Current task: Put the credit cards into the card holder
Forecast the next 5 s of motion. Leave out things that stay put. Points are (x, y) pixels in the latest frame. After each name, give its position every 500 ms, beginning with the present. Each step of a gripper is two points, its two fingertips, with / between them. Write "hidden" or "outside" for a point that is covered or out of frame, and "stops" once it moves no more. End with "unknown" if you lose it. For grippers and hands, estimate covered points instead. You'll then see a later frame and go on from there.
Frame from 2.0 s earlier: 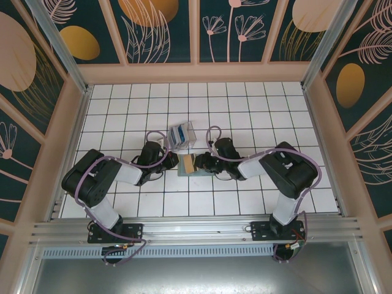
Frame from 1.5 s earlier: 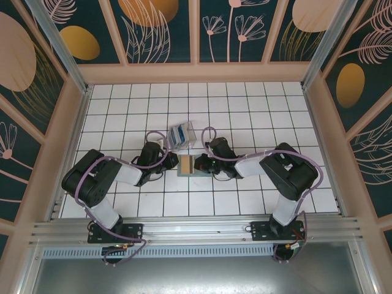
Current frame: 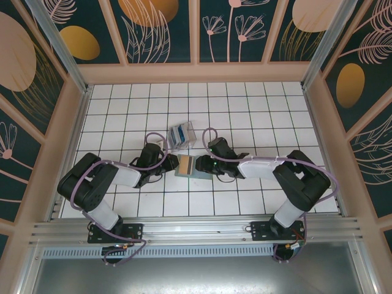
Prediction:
green card holder: (194, 167) (194, 167) (191, 167) (187, 168) (181, 169) (174, 171) stops
orange credit card with black stripe: (185, 165) (186, 165) (185, 166) (185, 167) (183, 168) (181, 169) (180, 169) (179, 170) stops
robot's left gripper: (176, 161)/(178, 160) (172, 165)/(179, 163) (173, 167)/(180, 165) (176, 170)/(181, 168) (178, 164)/(182, 163) (163, 162)/(176, 157) (153, 177)/(167, 172) (166, 158)/(174, 155) (163, 160)/(173, 157) (143, 180)/(157, 172) (159, 172)/(168, 168)
robot's right gripper: (198, 165)/(206, 167) (205, 164)/(214, 165) (211, 168)/(219, 168) (203, 166)/(206, 166) (191, 168)/(192, 168) (191, 167)/(192, 167) (191, 167)/(192, 168) (189, 169)/(190, 169) stops

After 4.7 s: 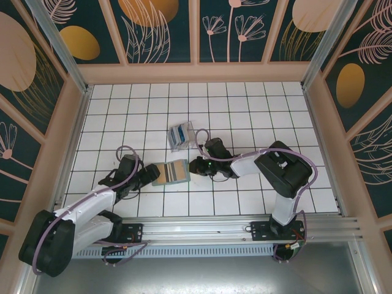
robot's left gripper: (144, 179)/(157, 172) (161, 167)/(169, 163) (170, 161)/(176, 159) (183, 161)/(189, 160) (178, 159)/(184, 158) (161, 163)/(167, 161) (163, 162)/(166, 162) (165, 162)/(168, 161) (165, 163)/(169, 162) (167, 165)/(173, 164) (168, 167)/(174, 166)
robot's right gripper: (189, 169)/(190, 169) (186, 169)/(188, 169) (183, 169)/(185, 170) (184, 168)/(188, 169) (190, 166)/(194, 161) (180, 171)/(182, 162) (179, 171)/(180, 165) (185, 171)/(185, 171) (190, 178)/(190, 178) (185, 174)/(188, 168) (187, 181)/(189, 178)

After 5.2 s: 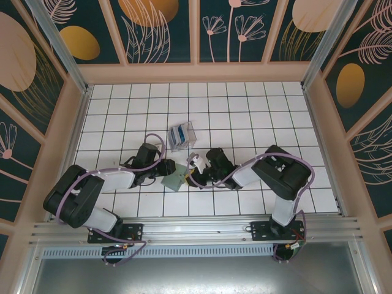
green card holder: (175, 177) (176, 174) (182, 170) (184, 170) (186, 170) stops
robot's left gripper: (169, 167)/(175, 166) (169, 169)/(175, 167) (171, 171)/(177, 169) (173, 169)/(179, 167) (176, 168)/(181, 166) stops
robot's right gripper: (185, 179)/(186, 177) (184, 174)/(184, 174) (191, 159)/(194, 156) (185, 157)/(190, 156) (186, 164)/(192, 163) (189, 166)/(196, 164) (192, 166)/(194, 166) (192, 165)/(192, 165) (188, 163)/(188, 163) (189, 161)/(197, 161) (193, 168)/(202, 166)

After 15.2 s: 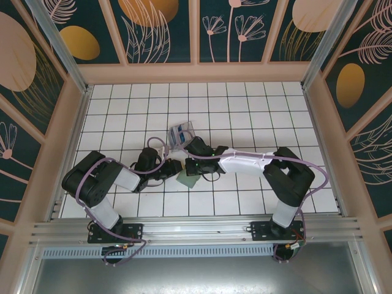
robot's left gripper: (182, 168)/(184, 167) (183, 168)/(184, 167) (183, 168)/(185, 167) (183, 168)/(185, 167) (183, 168)/(185, 167) (183, 168)/(185, 167) (184, 168)/(185, 167) (184, 168)/(185, 167) (184, 168)/(185, 167) (184, 168)/(185, 167) (172, 164)/(177, 162)
robot's right gripper: (190, 169)/(190, 169) (191, 167)/(192, 167) (194, 170)/(195, 170) (194, 173)/(195, 173) (193, 173)/(194, 173) (195, 172)/(196, 173) (195, 171)/(197, 171) (193, 172)/(195, 172) (192, 172)/(194, 172) (191, 171)/(192, 171) (198, 142)/(212, 141)

